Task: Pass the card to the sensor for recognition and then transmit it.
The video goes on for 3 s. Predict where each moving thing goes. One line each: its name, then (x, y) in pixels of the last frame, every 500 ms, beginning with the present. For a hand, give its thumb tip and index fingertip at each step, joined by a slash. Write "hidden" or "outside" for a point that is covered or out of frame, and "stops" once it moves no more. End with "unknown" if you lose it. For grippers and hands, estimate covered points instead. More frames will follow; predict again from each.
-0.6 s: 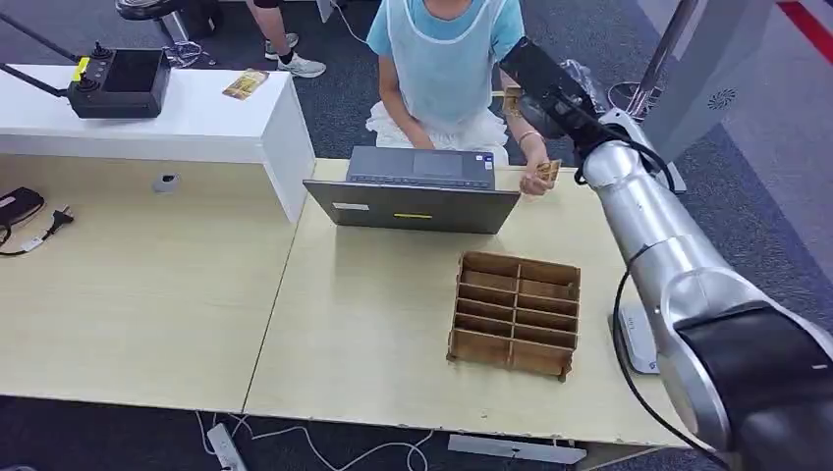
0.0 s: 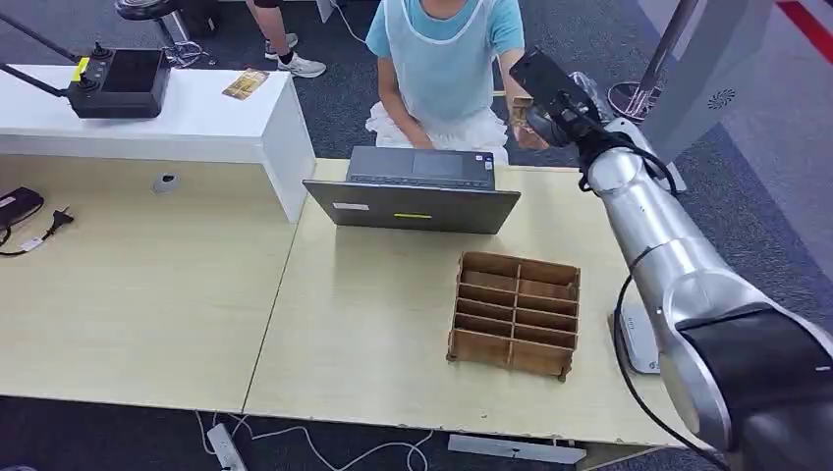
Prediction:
gold printed card: (526, 111) (524, 107) (522, 103) (528, 101) (535, 114) (542, 138) (549, 162)
second gold printed card: hidden hidden (549, 122) (538, 119) (538, 129) (545, 149) (552, 169)
five-fingered robot hand: (528, 116)/(521, 92) (526, 121)/(532, 75) (523, 126)/(543, 57) (538, 121)/(582, 54) (560, 156)/(611, 80) (586, 220)/(633, 124) (613, 283)/(655, 168)
human hand on the right: (543, 129)/(545, 142) (548, 124)/(542, 139) (553, 118)/(539, 135) (565, 115)/(545, 134) (569, 125)/(550, 145) (566, 146)/(553, 165) (563, 166)/(556, 184)

